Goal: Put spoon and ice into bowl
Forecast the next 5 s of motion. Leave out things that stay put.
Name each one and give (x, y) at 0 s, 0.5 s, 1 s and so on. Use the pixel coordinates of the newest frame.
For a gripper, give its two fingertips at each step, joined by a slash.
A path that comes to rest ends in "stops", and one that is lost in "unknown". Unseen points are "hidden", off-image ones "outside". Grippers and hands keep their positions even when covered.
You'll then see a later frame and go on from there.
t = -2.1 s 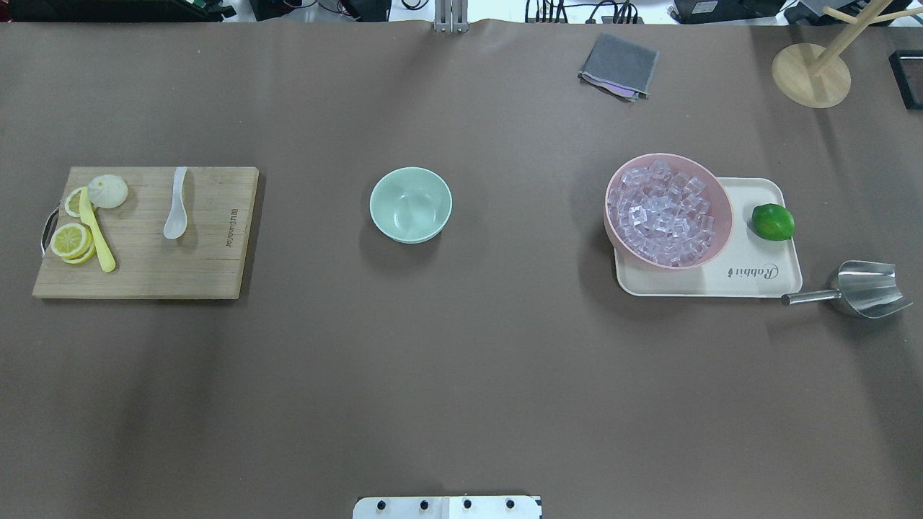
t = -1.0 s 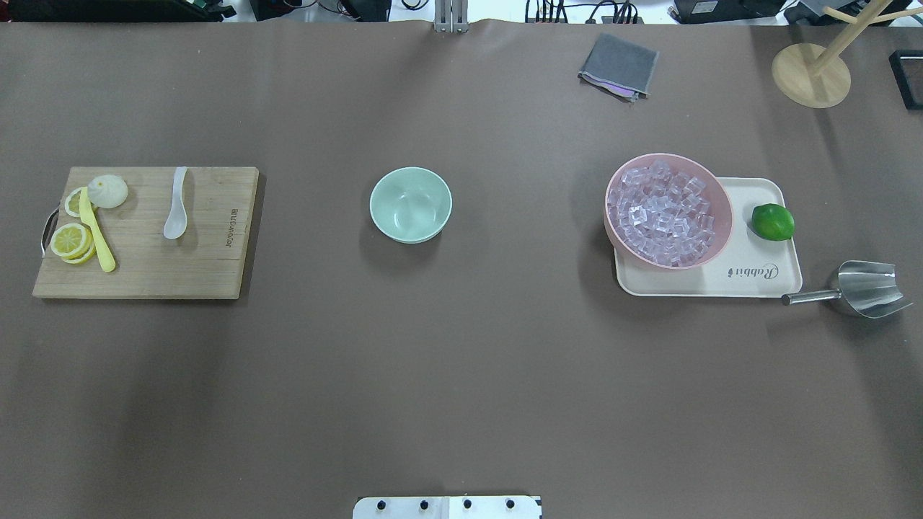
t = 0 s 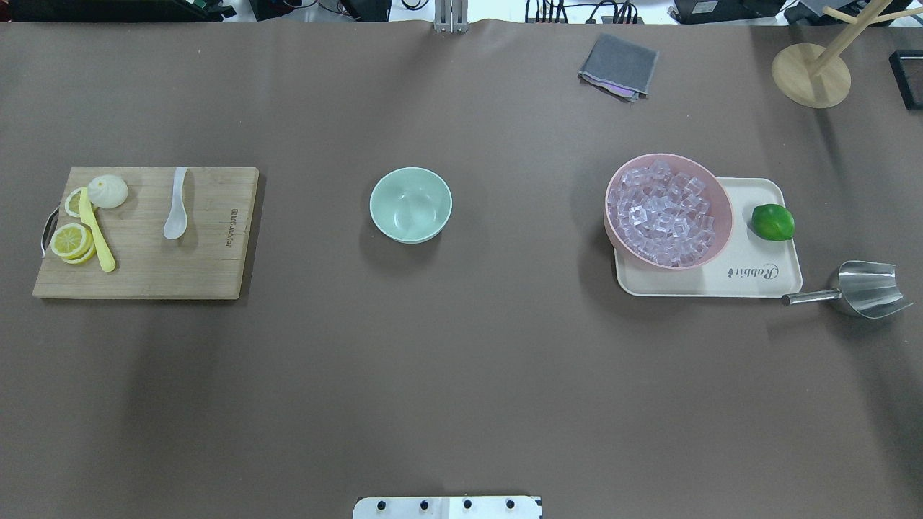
white ceramic spoon: (176, 206) (176, 206) (176, 206) (176, 206) (176, 206) (176, 206) (181, 203) (232, 192) (333, 187) (393, 186) (405, 193)
robot's left gripper: outside outside (40, 142)/(86, 149) (125, 170)/(173, 172) (160, 179)/(188, 180) (172, 185)/(194, 187) (185, 186)/(193, 186) (226, 169)/(234, 168) (337, 167)/(344, 164) (387, 166)/(394, 162) (399, 174)/(406, 170)
robot's right gripper: outside (899, 169)/outside (767, 166)/(823, 170) (679, 184)/(739, 187) (660, 191)/(719, 194) (658, 193)/(717, 195) (657, 194)/(716, 196) (655, 198)/(714, 200) (654, 201)/(711, 203) (641, 197)/(690, 198) (625, 198)/(673, 198)

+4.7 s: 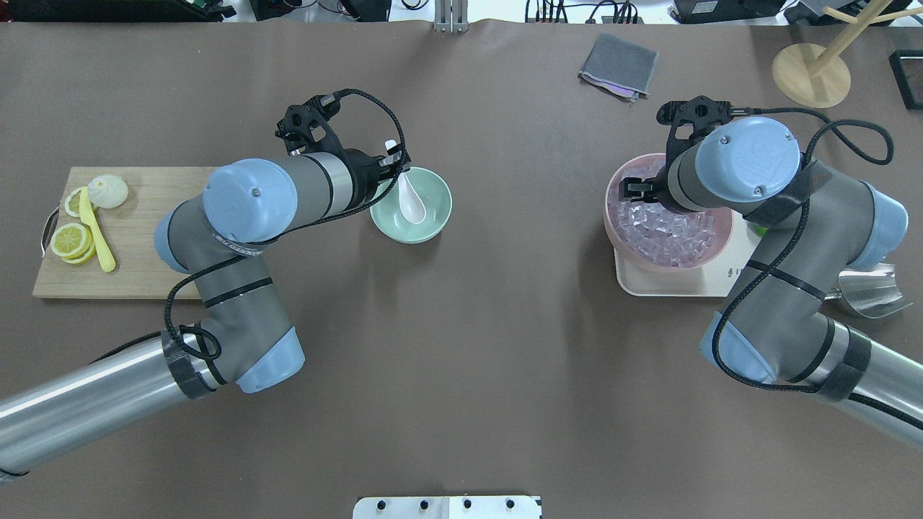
clear ice cube: (637, 213) (637, 213) (637, 213) (637, 213) (637, 213) (637, 213) (638, 211) (631, 202) (605, 184) (555, 175) (486, 171)
robot's left gripper: (397, 167)/(404, 163) (397, 180)/(404, 177) (388, 184)/(417, 172) (265, 148)/(316, 140) (157, 136)/(208, 139) (150, 137)/(201, 141) (150, 137)/(201, 141) (150, 138)/(201, 142) (131, 131)/(183, 137) outside/(47, 104) outside
robot's right gripper: (634, 197)/(682, 197) (621, 199)/(669, 199) (618, 203)/(666, 202) (623, 201)/(665, 195) (631, 200)/(670, 190) (640, 207)/(673, 198) (646, 208)/(673, 201) (647, 204)/(663, 200) (618, 187)/(634, 186) (574, 184)/(590, 185) (515, 181)/(531, 184)

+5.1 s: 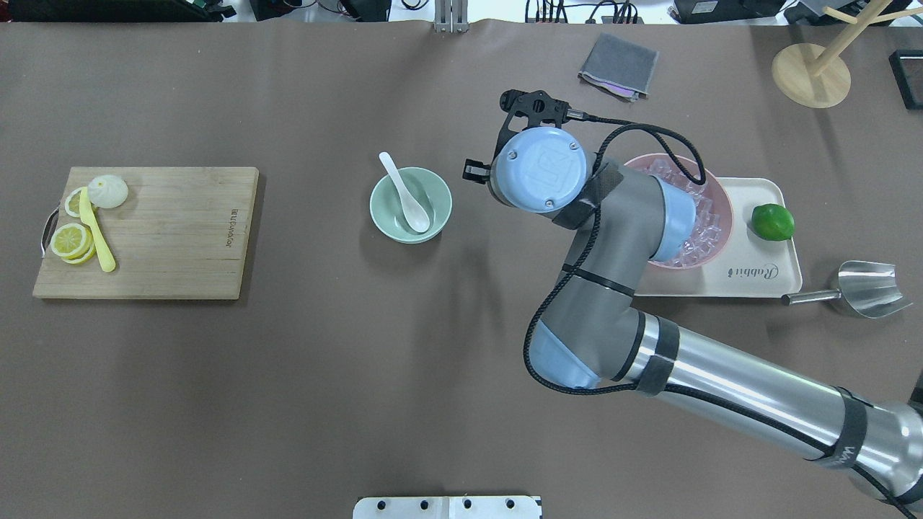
clear ice cube: (467, 170) hidden hidden hidden (421, 234) stops
robot's right gripper: (497, 181)/(513, 184) (437, 183)/(452, 188) (418, 211)/(434, 216) (410, 214)/(438, 222) (414, 172)/(466, 184) (518, 119)/(573, 121) (658, 100)/(716, 93) (832, 104)/(887, 86) outside outside outside

